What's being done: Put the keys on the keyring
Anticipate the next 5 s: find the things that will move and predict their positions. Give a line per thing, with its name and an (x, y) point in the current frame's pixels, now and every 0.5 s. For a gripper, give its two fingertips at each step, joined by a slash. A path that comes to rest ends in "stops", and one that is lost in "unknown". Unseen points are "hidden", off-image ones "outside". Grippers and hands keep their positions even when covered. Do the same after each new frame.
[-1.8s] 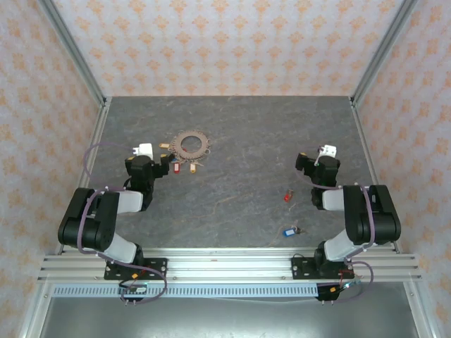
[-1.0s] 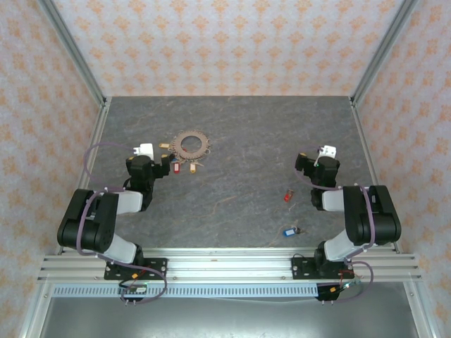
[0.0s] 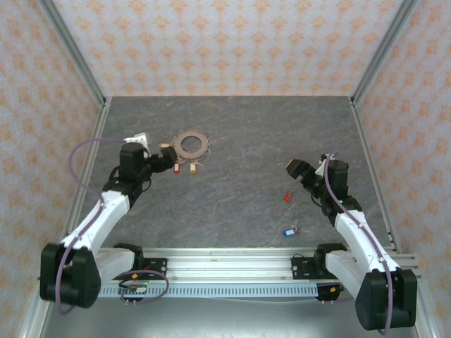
metal keyring disc with tagged keys: (191, 145) (191, 145) (191, 145) (191, 149) (199, 169) (218, 185) (225, 191) stops
robot's left gripper: (148, 156)/(171, 150) (189, 145)/(210, 145) (195, 148)/(215, 147) (197, 155)/(215, 153) (209, 175)/(226, 174) (230, 192)/(249, 193) (206, 177)/(228, 176) (184, 179)/(206, 172) (183, 179)/(205, 172) (186, 183)/(207, 176) (192, 185)/(210, 179)
robot's right gripper: (290, 165)/(304, 175) (274, 174)/(287, 183) (267, 168)/(279, 178) (268, 168)/(281, 178) (268, 173)/(280, 183) (266, 176)/(277, 185) (256, 180)/(268, 188) (246, 182)/(257, 189) (245, 180)/(255, 188) (245, 183)/(254, 189) (243, 186)/(252, 191)

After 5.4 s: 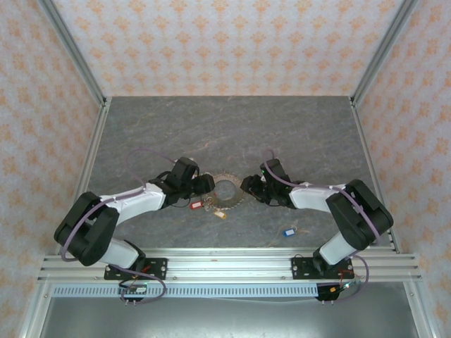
metal keyring disc with tagged keys: (225, 191) (224, 190) (224, 189) (225, 186) (226, 174) (223, 168) (221, 167) (223, 165) (223, 163) stops
robot's left gripper: (198, 187)/(211, 183) (203, 190)/(211, 188) (205, 190)/(209, 189) (203, 189)/(210, 187) (191, 175)/(211, 170) (198, 165)/(209, 161) (204, 166)/(211, 162) (196, 172)/(210, 164) (205, 169)/(213, 164) (210, 165)/(213, 163) (213, 157)/(218, 152)
robot's right gripper: (242, 186)/(249, 191) (238, 188)/(244, 192) (237, 186)/(242, 190) (239, 185)/(240, 186) (246, 174)/(246, 174) (240, 164)/(240, 164) (240, 164)/(240, 164) (242, 162)/(242, 162) (241, 161)/(241, 161) (239, 162)/(239, 162) (241, 158)/(241, 158)

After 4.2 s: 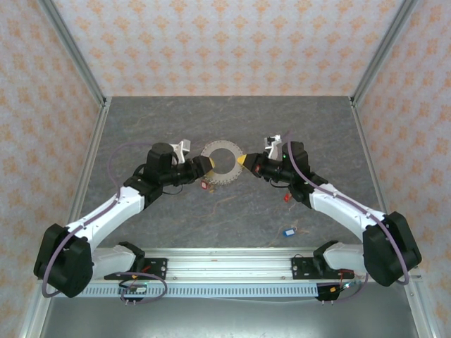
metal keyring disc with tagged keys: (222, 162) (223, 160) (225, 159) (226, 156) (224, 147) (224, 141) (230, 144) (230, 142) stops
robot's left gripper: (207, 169)/(214, 165) (212, 162)/(213, 161) (213, 154)/(220, 148) (217, 150)/(218, 149) (211, 141)/(212, 141) (212, 133)/(212, 133) (219, 136)/(220, 136) (219, 134)/(220, 134) stops
robot's right gripper: (240, 160)/(240, 160) (240, 161)/(240, 161) (241, 157)/(241, 157) (245, 155)/(245, 155) (260, 144)/(268, 148) (241, 175)/(242, 174) (229, 177)/(230, 175) (234, 177)/(236, 175) (233, 177)/(235, 174) (229, 174)/(232, 170) (229, 172)/(232, 168)

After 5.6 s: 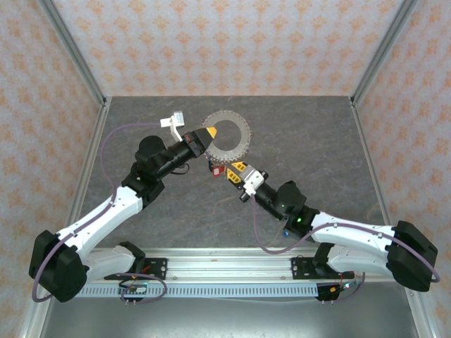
metal keyring disc with tagged keys: (226, 137) (223, 137) (222, 137) (221, 136) (219, 136) (216, 135) (214, 135) stops
robot's left gripper: (215, 130)/(215, 130) (212, 132)/(212, 131) (211, 131)/(211, 131) (210, 131)/(211, 131) (206, 131)/(206, 130) (204, 133)/(204, 132) (202, 132)/(203, 131) (202, 131)/(202, 131) (201, 132)/(202, 131) (201, 132)/(202, 131) (201, 140)/(204, 137)
robot's right gripper: (229, 168)/(233, 164) (230, 165)/(235, 160) (227, 162)/(229, 160) (227, 160)/(227, 160) (229, 159)/(229, 159) (227, 158)/(227, 158) (226, 156)/(226, 156) (225, 155)/(225, 155) (227, 154)/(227, 154) (228, 152)/(228, 152) (228, 151)/(228, 151)

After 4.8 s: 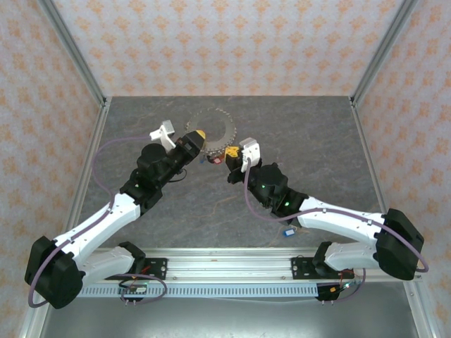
metal keyring disc with tagged keys: (211, 131) (213, 141) (220, 168) (226, 190) (227, 191) (230, 189) (235, 187) (230, 188) stops
robot's left gripper: (201, 136)/(203, 133) (201, 144)/(203, 141) (197, 158)/(203, 152) (193, 162)/(204, 158) (204, 173)/(213, 173) (226, 180)/(233, 180) (220, 175)/(229, 174) (207, 175)/(223, 174) (204, 175)/(221, 176) (218, 189)/(233, 195) (218, 191)/(224, 193)
robot's right gripper: (228, 149)/(228, 149) (230, 156)/(230, 156) (239, 159)/(239, 159) (232, 183)/(232, 183) (231, 191)/(231, 191) (231, 195)/(231, 195) (235, 186)/(235, 186) (236, 182)/(236, 182) (237, 180)/(237, 180) (234, 181)/(234, 181) (237, 187)/(237, 187)

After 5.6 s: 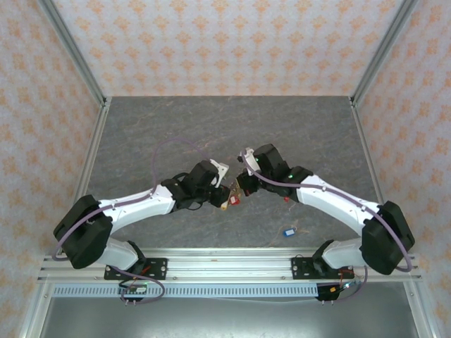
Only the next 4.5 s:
metal keyring disc with tagged keys: (235, 183) (237, 182) (237, 181) (236, 189) (235, 190) (234, 189) (234, 183) (242, 173) stops
robot's left gripper: (226, 192)/(228, 193) (224, 188)/(229, 191) (216, 183)/(225, 186) (211, 173)/(222, 180) (222, 188)/(228, 196) (222, 188)/(228, 196) (217, 184)/(226, 192) (227, 183)/(238, 191) (235, 184)/(238, 186) (235, 188)/(235, 188)
robot's right gripper: (239, 180)/(239, 180) (238, 181)/(238, 181) (238, 183)/(238, 183) (237, 190)/(237, 190) (236, 190)/(236, 190) (236, 186)/(236, 186) (243, 173)/(243, 173) (244, 170)/(244, 170) (243, 171)/(243, 171) (244, 176)/(244, 176)

